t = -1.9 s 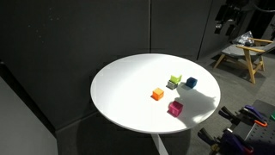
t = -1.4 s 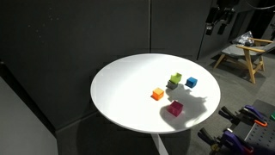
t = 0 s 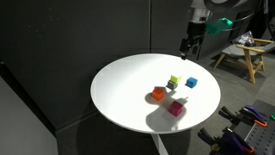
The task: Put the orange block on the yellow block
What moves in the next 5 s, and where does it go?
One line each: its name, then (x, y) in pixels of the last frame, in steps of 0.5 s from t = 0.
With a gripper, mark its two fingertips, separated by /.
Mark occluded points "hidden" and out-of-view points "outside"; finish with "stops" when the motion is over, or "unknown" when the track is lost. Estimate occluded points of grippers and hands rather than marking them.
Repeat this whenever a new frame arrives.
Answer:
gripper: (194, 54)/(184, 59) (191, 63)/(181, 69) (189, 66)/(179, 72) (189, 66)/(179, 72) (183, 69)/(174, 75) (175, 74)/(166, 80) (171, 76)/(162, 82) (168, 80)/(159, 86) (167, 82)/(158, 89) (165, 85)/(156, 91) (163, 86)/(155, 93)

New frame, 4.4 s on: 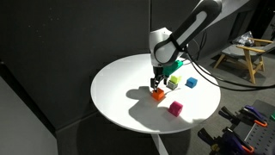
orange block: (158, 94) (158, 94) (158, 94) (158, 94) (158, 93) (156, 87) (158, 78) (163, 73) (169, 69) (175, 65) (175, 68)
gripper: (165, 84)/(157, 91) (163, 86)/(155, 92) (163, 87)/(155, 94) (164, 89)/(156, 95) (162, 91)/(157, 94) (160, 85)/(156, 89) (161, 77)/(157, 80) (166, 68)/(161, 71) (174, 64)/(168, 66) (179, 64)/(173, 66) (181, 67)/(176, 69)

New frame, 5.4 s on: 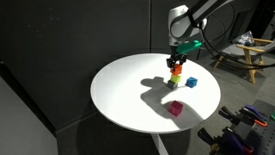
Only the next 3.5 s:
gripper: (180, 69)/(175, 71) (180, 70)/(173, 72) (181, 67)/(171, 72) (180, 63)/(169, 68) (183, 62)/(173, 67) (189, 61)/(179, 67) (196, 56)/(185, 62) (198, 54)/(187, 60)

